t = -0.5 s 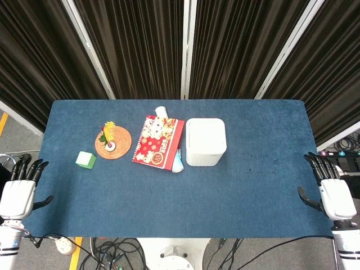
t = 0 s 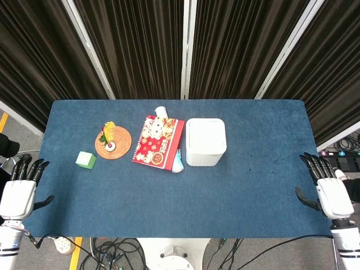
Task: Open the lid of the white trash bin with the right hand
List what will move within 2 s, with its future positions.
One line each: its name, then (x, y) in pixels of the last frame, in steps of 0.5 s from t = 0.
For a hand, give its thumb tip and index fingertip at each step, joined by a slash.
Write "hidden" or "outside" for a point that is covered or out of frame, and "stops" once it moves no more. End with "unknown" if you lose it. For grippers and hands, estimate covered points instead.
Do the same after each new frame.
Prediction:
right hand: (296, 188)/(300, 156) (253, 166)/(242, 136) (217, 162)/(205, 146) (224, 162)/(215, 144) (264, 161)/(261, 132)

